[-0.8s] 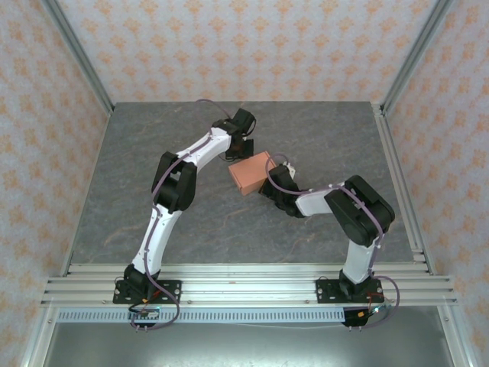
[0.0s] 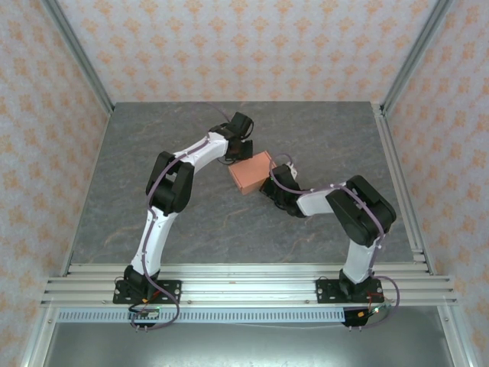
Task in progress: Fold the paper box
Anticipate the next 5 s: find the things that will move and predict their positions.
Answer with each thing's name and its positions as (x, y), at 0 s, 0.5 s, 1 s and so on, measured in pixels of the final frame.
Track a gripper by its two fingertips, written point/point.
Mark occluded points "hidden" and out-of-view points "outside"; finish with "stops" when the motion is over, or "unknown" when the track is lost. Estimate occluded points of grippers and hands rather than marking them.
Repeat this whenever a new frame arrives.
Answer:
robot's left gripper: (244, 157)/(244, 157) (241, 166)/(241, 166) (240, 166)/(240, 166) (242, 166)/(242, 166) (249, 161)/(249, 161) (233, 121)/(241, 120) (175, 155)/(199, 151) (137, 192)/(165, 184) (134, 184)/(162, 179) (148, 175)/(174, 173) (148, 173)/(174, 171)
robot's right gripper: (266, 184)/(266, 184) (277, 193)/(280, 195) (282, 182)/(292, 189) (252, 187)/(262, 195) (238, 187)/(247, 194) (243, 186)/(255, 193) (304, 167)/(323, 175) (322, 176)/(350, 184) (328, 168)/(356, 174) (332, 167)/(359, 173) (327, 172)/(353, 176)

